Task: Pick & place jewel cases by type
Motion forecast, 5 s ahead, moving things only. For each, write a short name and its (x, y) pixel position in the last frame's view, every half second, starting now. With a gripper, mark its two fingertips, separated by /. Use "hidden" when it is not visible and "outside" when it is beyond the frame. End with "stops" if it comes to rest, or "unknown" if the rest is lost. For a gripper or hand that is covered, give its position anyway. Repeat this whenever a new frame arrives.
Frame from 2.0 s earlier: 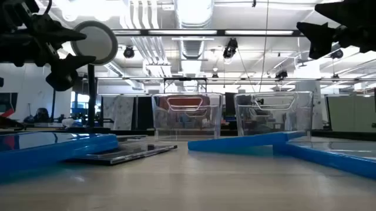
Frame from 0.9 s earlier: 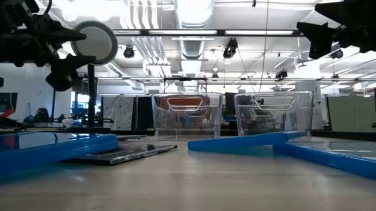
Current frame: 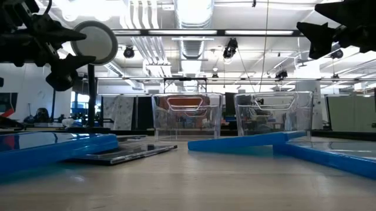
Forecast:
blue translucent disc case: (247, 141) (247, 141) (247, 141) (247, 141) (247, 141) (247, 141) (246, 141) (244, 141) (241, 141) (245, 125) (238, 93)
robot's left gripper: (91, 63)/(84, 43) (91, 62)/(84, 43) (91, 63)/(84, 43) (89, 61)/(86, 39) (94, 62)/(94, 42) (102, 56)/(103, 35) (114, 73)/(117, 52) (150, 94)/(156, 78) (201, 137)/(212, 126) (213, 135)/(224, 122) (184, 96)/(191, 83)
robot's right gripper: (314, 8)/(297, 24) (313, 8)/(296, 25) (297, 18)/(289, 43) outside/(310, 30) (298, 64)/(316, 84) (309, 114)/(337, 131) (290, 134)/(315, 149) (272, 133)/(293, 149) (270, 132)/(290, 147) (252, 108)/(267, 126) (266, 103)/(268, 104)

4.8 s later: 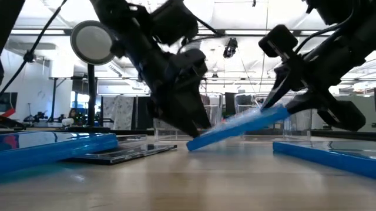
blue translucent disc case: (240, 127) (234, 42) (195, 94) (192, 112) (188, 130) (187, 137) (187, 137) hidden (187, 137) stops
blue translucent disc case: (46, 150) (46, 150) (46, 150) (46, 150) (46, 150) (46, 150) (46, 154) (38, 150) (27, 164) (25, 168) (25, 168)
robot's left gripper: (199, 122)/(209, 111) (153, 56)/(158, 42) (133, 37)/(140, 24) (99, 78)/(107, 70) (47, 113)/(46, 103) outside outside outside outside (10, 141)/outside outside
robot's right gripper: (262, 115)/(267, 120) (247, 40)/(248, 42) (206, 84)/(207, 86) (203, 90)/(215, 100) (239, 55)/(246, 72) (214, 72)/(237, 100) (145, 130)/(185, 169) (44, 125)/(87, 170) (50, 68)/(81, 107) (72, 77)/(113, 123) outside/(98, 107)

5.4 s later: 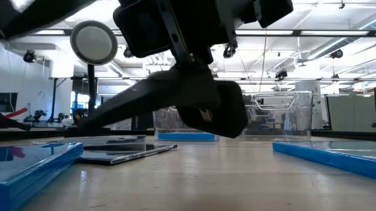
blue translucent disc case: (25, 168) (26, 168) (26, 154) (21, 82) (38, 79) (58, 120) (95, 130) (156, 92) (204, 66) (198, 89) (191, 112)
robot's left gripper: outside outside outside outside outside outside outside outside (5, 69)/(3, 37) (8, 74)/(4, 44) (23, 80)/(24, 54)
robot's right gripper: (8, 38)/(77, 121) (59, 106)/(111, 154) (24, 129)/(75, 178) (15, 60)/(62, 120) (21, 43)/(63, 99) (47, 68)/(88, 117) (142, 72)/(142, 73) outside (193, 75)/(194, 75) (208, 74)/(222, 82) (193, 75)/(202, 80)

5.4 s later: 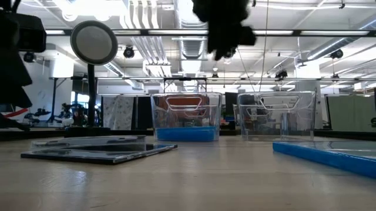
blue translucent disc case: (340, 155) (340, 155) (340, 155) (340, 155) (340, 155) (324, 164) (314, 170) (310, 155) (302, 131) (294, 106) (221, 32)
slim black jewel case: (100, 153) (100, 153) (100, 153) (100, 153) (100, 153) (100, 153) (100, 153) (99, 153) (98, 152) (96, 152) (86, 148)
robot's left gripper: (22, 96)/(24, 73) (42, 94)/(44, 72) (53, 92)/(57, 71) (58, 85)/(59, 62) (119, 75)/(115, 44) (210, 111)/(214, 77) (203, 141)/(211, 115) (210, 172)/(227, 128) outside (185, 173)/(194, 163) (86, 117)/(90, 108)
robot's right gripper: (208, 58)/(213, 63) (196, 106)/(199, 107) (201, 116)/(203, 116) (269, 49)/(276, 50) (365, 100)/outside (364, 158)/outside outside outside (256, 17)/(280, 73) (317, 86)/(330, 110) (222, 24)/(222, 25)

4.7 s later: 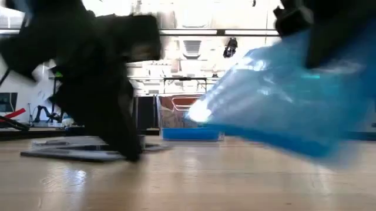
blue translucent disc case: (291, 97) (206, 66) (192, 115) (192, 125) stops
clear CD jewel case: (89, 143) (86, 140) (86, 140) (85, 139) (83, 138) (81, 137) (83, 128) (88, 115) (107, 97) (122, 124) (138, 146)
slim black jewel case: (96, 152) (86, 148) (86, 148) (85, 148) (83, 148) (82, 148) (85, 148) (92, 147) (106, 147) (106, 147) (110, 147)
robot's left gripper: (143, 141)/(143, 141) (98, 80)/(103, 63) (66, 86)/(71, 76) (50, 134)/(62, 127) (49, 147)/(61, 140) (54, 150)/(66, 142) (65, 145)/(77, 133) (67, 142)/(76, 130) (84, 89)/(87, 68) (81, 112)/(87, 100) (101, 132)/(106, 120)
robot's right gripper: (292, 68)/(293, 69) (205, 64)/(208, 69) (217, 74)/(236, 87) (143, 61)/(174, 97) (116, 126)/(144, 147) (106, 127)/(131, 147) (109, 102)/(132, 121) (116, 79)/(131, 93) (133, 44)/(133, 45) (189, 93)/(194, 97) (156, 92)/(197, 125)

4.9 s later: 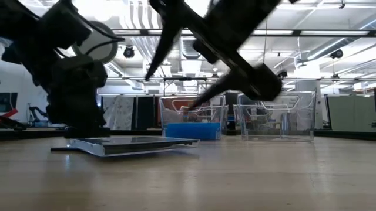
clear CD jewel case: (133, 146) (157, 147) (129, 126) (137, 116) (159, 98) (220, 93) (269, 115) (277, 137) stops
slim black jewel case: (107, 147) (120, 149) (122, 152) (129, 151) (138, 151) (144, 151) (144, 151) (144, 151) (146, 152) (150, 149) (150, 132)
robot's left gripper: (100, 129)/(105, 117) (108, 145)/(110, 130) (79, 148)/(74, 128) (99, 138)/(95, 119) (92, 134)/(87, 115) (36, 97)/(23, 72) (55, 99)/(47, 78) (91, 120)/(94, 106) (117, 151)/(121, 144) (115, 132)/(119, 111) (113, 59)/(110, 16)
robot's right gripper: (149, 82)/(184, 112) (123, 135)/(171, 179) (151, 78)/(189, 112) (130, 58)/(155, 86) (159, 84)/(161, 86) (279, 35)/(281, 36) (275, 79)/(290, 86) (240, 70)/(269, 99) (157, 120)/(189, 153) (174, 143)/(205, 170) (195, 159)/(234, 186)

